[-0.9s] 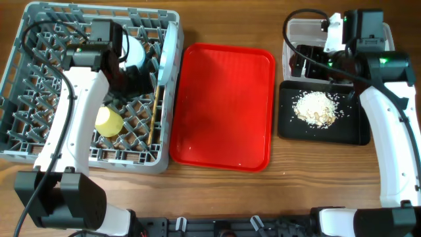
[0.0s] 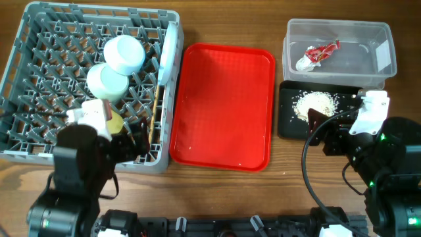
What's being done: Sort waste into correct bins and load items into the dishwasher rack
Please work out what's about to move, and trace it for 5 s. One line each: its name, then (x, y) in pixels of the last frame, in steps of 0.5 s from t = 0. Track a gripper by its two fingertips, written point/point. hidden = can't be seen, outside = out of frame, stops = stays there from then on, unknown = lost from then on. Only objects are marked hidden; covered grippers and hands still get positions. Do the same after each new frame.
robot's left gripper: (106, 126)/(144, 119) (104, 127)/(142, 121) (104, 127)/(142, 121) (104, 127)/(142, 121) (104, 127)/(142, 122) (104, 127)/(142, 122) (104, 127)/(142, 122) (104, 127)/(142, 122) (104, 127)/(142, 122) (104, 128)/(142, 122) (88, 139)/(123, 126)
robot's right gripper: (310, 111)/(350, 111) (306, 109)/(345, 109) (315, 107)/(357, 104) (314, 125)/(358, 120) (309, 116)/(352, 110) (295, 121)/(335, 112) (291, 125)/(328, 116) stops

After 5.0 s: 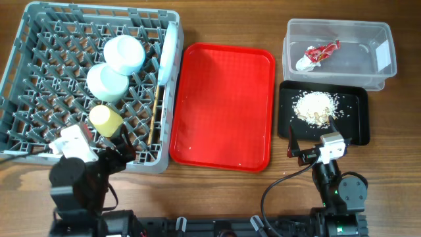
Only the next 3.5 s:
robot's left gripper: (88, 139)/(123, 126) (96, 129)/(127, 121) (95, 128)/(127, 120) (99, 129)/(131, 122) stops

